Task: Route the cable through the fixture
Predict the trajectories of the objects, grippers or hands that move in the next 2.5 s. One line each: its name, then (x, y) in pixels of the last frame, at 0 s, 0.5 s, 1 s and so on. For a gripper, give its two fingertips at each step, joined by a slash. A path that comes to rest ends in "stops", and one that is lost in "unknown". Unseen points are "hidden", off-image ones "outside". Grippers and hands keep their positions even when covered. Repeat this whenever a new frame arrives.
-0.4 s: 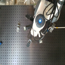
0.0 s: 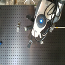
white cable with colored tape: (41, 25) (42, 26) (41, 26) (41, 26) (40, 25) (39, 25)
robot's right gripper: (38, 27)/(38, 26) (39, 29)/(40, 28) (39, 28)/(39, 28) (37, 28)/(37, 27) (37, 27)/(38, 27) (35, 27)/(36, 27)

